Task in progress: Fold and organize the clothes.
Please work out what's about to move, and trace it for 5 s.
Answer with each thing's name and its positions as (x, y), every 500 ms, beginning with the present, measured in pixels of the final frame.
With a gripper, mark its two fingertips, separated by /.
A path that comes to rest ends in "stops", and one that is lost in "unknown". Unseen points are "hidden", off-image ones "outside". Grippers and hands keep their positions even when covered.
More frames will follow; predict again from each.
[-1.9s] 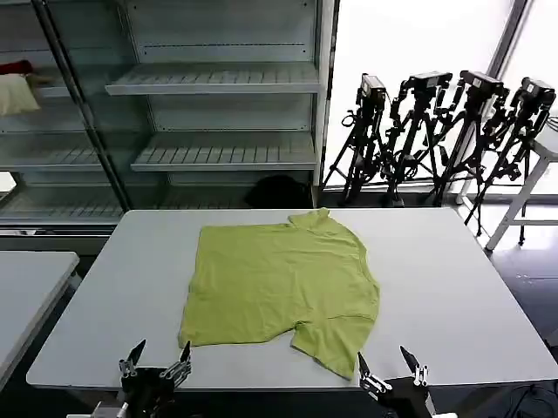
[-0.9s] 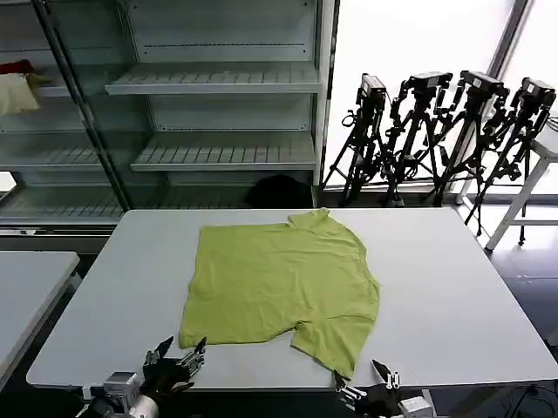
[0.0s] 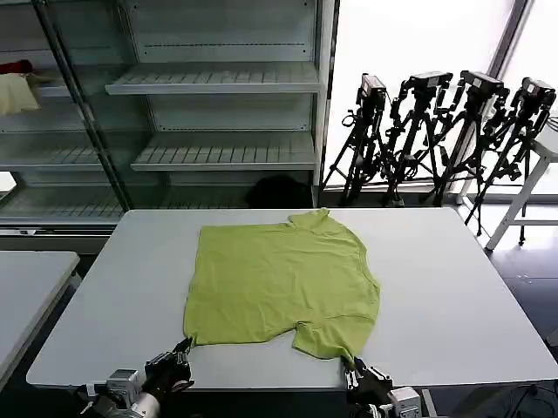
green T-shirt: (284, 283) (284, 280) (284, 277) (280, 274) (276, 272) (277, 272) (277, 273) (277, 273) (280, 267) (283, 262) (284, 259)
robot's left gripper: (191, 337)/(191, 337) (191, 327)/(191, 327) (197, 298)/(197, 298) (188, 266)/(189, 265) (170, 274)/(203, 271) (174, 327)/(208, 325) (196, 336)/(196, 336) (203, 337)/(203, 337) (192, 305)/(192, 305) (197, 273)/(197, 273) (202, 266)/(202, 266)
robot's right gripper: (345, 350)/(345, 350) (347, 331)/(347, 331) (353, 294)/(353, 294) (351, 265)/(351, 265) (346, 270)/(346, 270) (342, 282)/(342, 282) (341, 284)/(341, 284) (341, 282)/(341, 282) (348, 272)/(348, 272) (356, 266)/(356, 266) (353, 251)/(353, 251)

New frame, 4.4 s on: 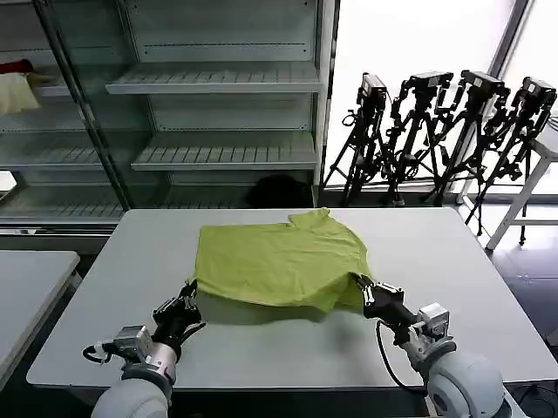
robot's left gripper: (195, 279)/(195, 279) (202, 265)/(202, 265) (197, 266)/(197, 266) (201, 261)/(201, 261) (203, 259)/(203, 259) (200, 265)/(200, 265) (186, 269)/(216, 269) (177, 269)/(208, 270) (184, 279)/(215, 278) (188, 282)/(217, 280) (206, 284)/(206, 284)
robot's right gripper: (354, 267)/(354, 267) (355, 254)/(355, 254) (346, 245)/(346, 245) (342, 239)/(342, 239) (348, 243)/(348, 243) (354, 259)/(354, 259) (348, 268)/(375, 258) (358, 273)/(386, 265) (358, 287)/(387, 282) (351, 285)/(378, 280) (363, 284)/(363, 284)

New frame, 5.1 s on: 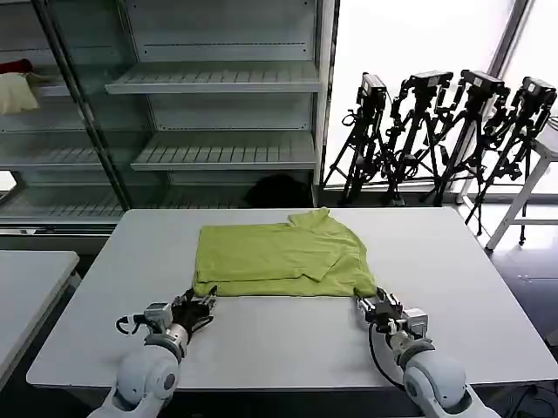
green T-shirt: (282, 257) (284, 260) (285, 262) (286, 265) (282, 291) (277, 315) (276, 326) stops
robot's left gripper: (207, 285)/(207, 285) (206, 281)/(206, 281) (206, 282)/(206, 282) (203, 287)/(203, 287) (188, 313)/(188, 313) (171, 350)/(171, 350) (142, 366)/(181, 366) (138, 367)/(179, 366) (140, 343)/(182, 344) (166, 293)/(203, 294) (178, 277)/(211, 278)
robot's right gripper: (364, 284)/(364, 284) (366, 280)/(366, 280) (366, 280)/(366, 280) (368, 294)/(368, 294) (370, 328)/(370, 328) (372, 358)/(372, 358) (359, 375)/(392, 361) (363, 377)/(397, 365) (376, 340)/(413, 329) (351, 267)/(382, 258) (323, 248)/(349, 240)

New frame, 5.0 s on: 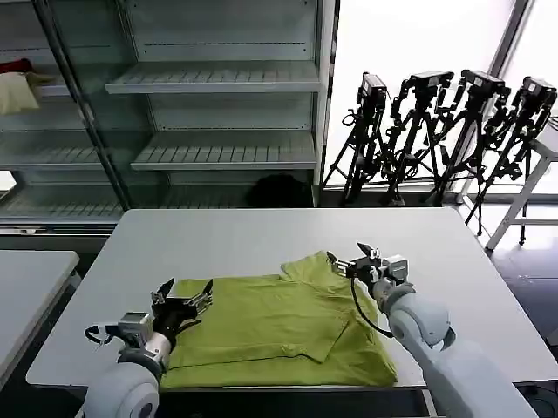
green T-shirt: (276, 328) (276, 328) (276, 328) (276, 327) (276, 325) (277, 323) (277, 323) (277, 328) (278, 334) (279, 340) (280, 343)
robot's left gripper: (178, 277)/(211, 278) (174, 273)/(205, 272) (170, 275)/(199, 273) (185, 280)/(185, 280) (191, 278)/(191, 278) (191, 271)/(191, 271) (187, 275)/(187, 275) (185, 289)/(185, 289) (175, 299)/(175, 299) (176, 316)/(176, 316) (174, 322)/(174, 322)
robot's right gripper: (323, 248)/(349, 240) (310, 254)/(334, 245) (306, 257)/(329, 247) (316, 254)/(318, 254) (318, 255)/(318, 255) (319, 249)/(319, 249) (335, 249)/(335, 249) (339, 267)/(339, 267) (345, 279)/(345, 279) (346, 300)/(346, 300) (347, 308)/(347, 308)

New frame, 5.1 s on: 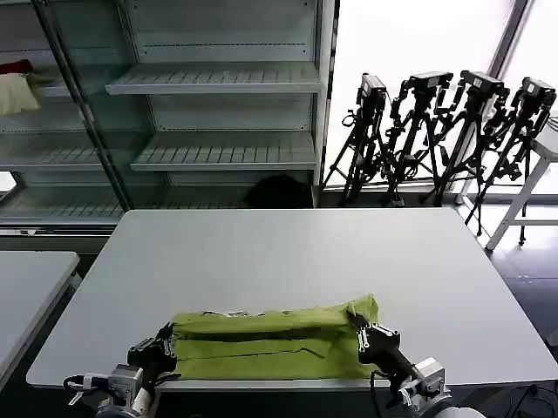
green T-shirt: (280, 343) (281, 343) (284, 344) (291, 345) (292, 345) (292, 345) (294, 345) (295, 345) (274, 340) (204, 334) (159, 328)
robot's left gripper: (173, 323)/(173, 323) (172, 329)/(172, 329) (156, 327)/(189, 333) (147, 326)/(183, 332) (162, 328)/(199, 329) (177, 334)/(212, 329) (183, 333)/(216, 326) (207, 336)/(207, 336) (199, 327)/(199, 327) (113, 310)/(113, 310) (64, 293)/(64, 293)
robot's right gripper: (348, 308)/(348, 308) (353, 320)/(353, 320) (351, 324)/(384, 317) (373, 313)/(410, 313) (390, 297)/(428, 296) (399, 284)/(434, 281) (404, 274)/(437, 270) (407, 271)/(439, 266) (408, 269)/(440, 265) (409, 266)/(441, 262) (406, 265)/(439, 261)

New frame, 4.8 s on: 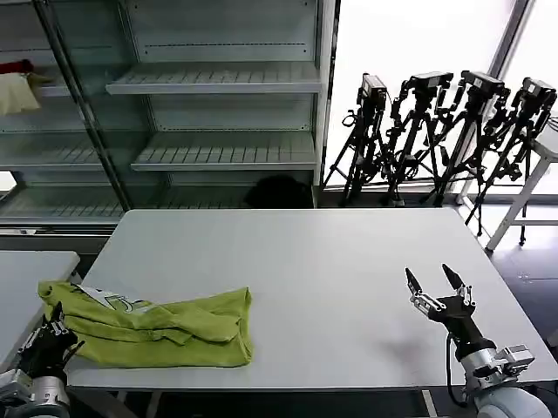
green T-shirt: (151, 329) (171, 327) (192, 327) (194, 329) (196, 331) (198, 331) (198, 331) (198, 331) (199, 330) (192, 328) (164, 319)
robot's left gripper: (56, 303)/(56, 303) (115, 283)/(115, 283) (187, 296)/(188, 296) (199, 306)/(232, 312) (211, 305)/(244, 313) (220, 298)/(254, 305) (154, 301)/(191, 301) (136, 323)/(171, 317) (163, 320)/(171, 319) (171, 320)/(171, 320) (157, 312)/(157, 312)
robot's right gripper: (407, 264)/(440, 260) (404, 266)/(436, 262) (401, 267)/(434, 263) (400, 268)/(433, 264) stops

